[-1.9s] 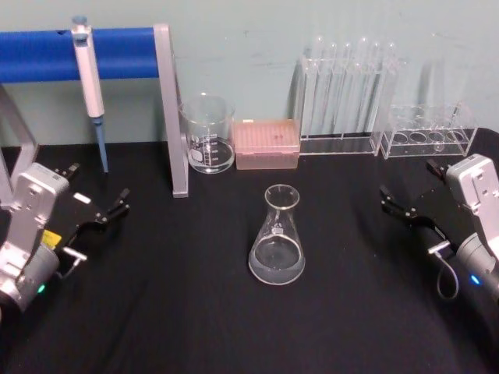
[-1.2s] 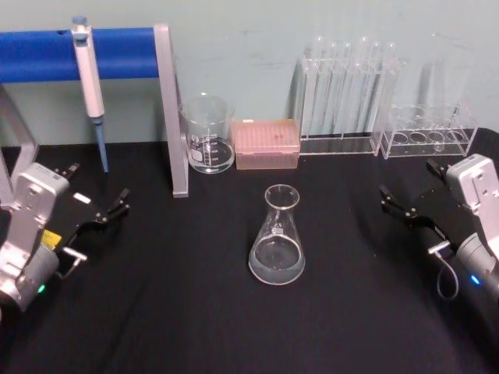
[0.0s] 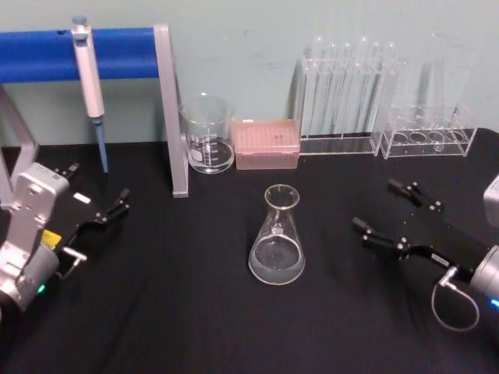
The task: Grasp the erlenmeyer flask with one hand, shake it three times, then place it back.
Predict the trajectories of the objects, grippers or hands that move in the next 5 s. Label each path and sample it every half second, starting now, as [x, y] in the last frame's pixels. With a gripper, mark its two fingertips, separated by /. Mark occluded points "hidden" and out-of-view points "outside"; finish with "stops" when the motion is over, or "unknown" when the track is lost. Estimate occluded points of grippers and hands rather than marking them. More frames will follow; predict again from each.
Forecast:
robot's right gripper: [359, 222]/[393, 186] [322, 238]/[348, 194] [303, 235]/[327, 195] [287, 232]/[311, 194] [275, 226]/[299, 191] [264, 227]/[287, 192] [263, 226]/[287, 192] [265, 228]/[288, 193] [265, 227]/[288, 192] [265, 227]/[288, 192] [268, 220]/[283, 198]

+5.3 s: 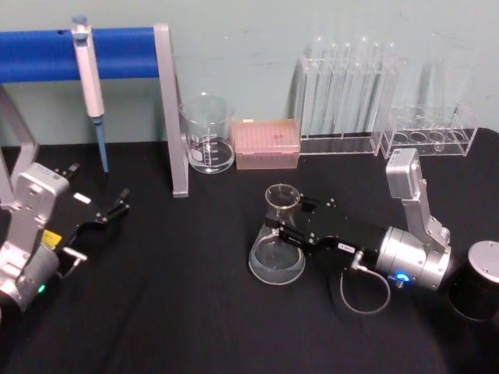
glass erlenmeyer flask: [278, 238] [278, 238] [302, 191] [323, 171] [320, 168] [286, 188] [249, 212] [303, 173] [353, 153] [348, 156] [298, 177]
robot's right gripper: [271, 217]/[281, 201] [271, 217]/[281, 201] [301, 164]/[316, 152] [332, 135]/[351, 127] [322, 139]/[341, 129] [261, 173]/[276, 156] [242, 188]/[255, 170] [303, 143]/[321, 132] [386, 118]/[408, 112] [339, 130]/[359, 120] [258, 169]/[273, 153]

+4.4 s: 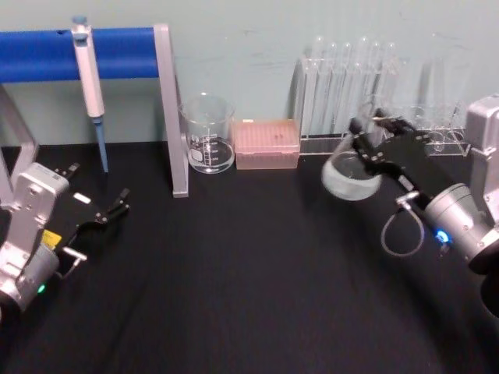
glass erlenmeyer flask: [358, 151] [308, 173] [259, 195] [328, 162] [361, 153] [312, 171] [281, 185] [276, 196] [274, 207] [273, 216] [271, 225]
robot's right gripper: [357, 125]/[377, 117] [269, 162]/[286, 147] [253, 170]/[269, 154] [323, 135]/[342, 124] [372, 124]/[393, 117] [306, 144]/[323, 133] [273, 163]/[288, 148] [267, 169]/[282, 154] [266, 182]/[280, 166] [262, 200]/[274, 184] [259, 211]/[271, 194]

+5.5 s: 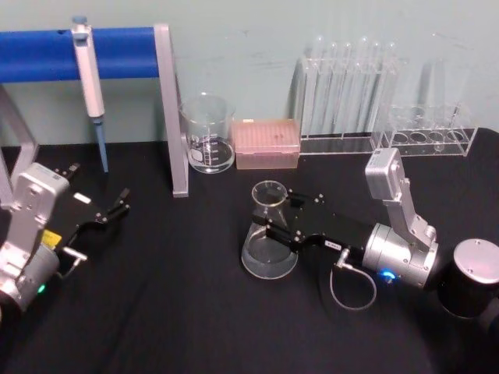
robot's right gripper: [259, 214]/[271, 197] [259, 213]/[271, 196] [261, 213]/[272, 197] [261, 213]/[273, 197] [261, 213]/[273, 197] [261, 213]/[273, 197] [258, 218]/[275, 194] [254, 224]/[280, 189] [254, 224]/[280, 188] [265, 226]/[291, 191] [296, 235]/[324, 202]

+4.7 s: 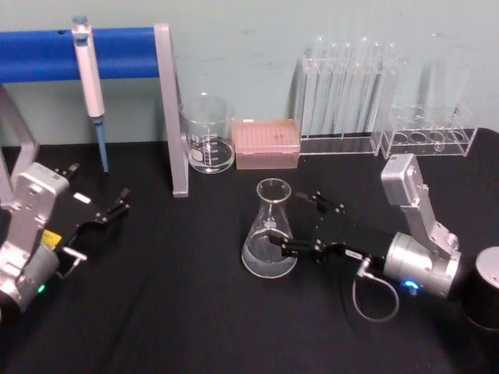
robot's right gripper: [274, 234]/[299, 199] [322, 205]/[356, 180] [342, 169]/[384, 155] [338, 184]/[379, 174] stops

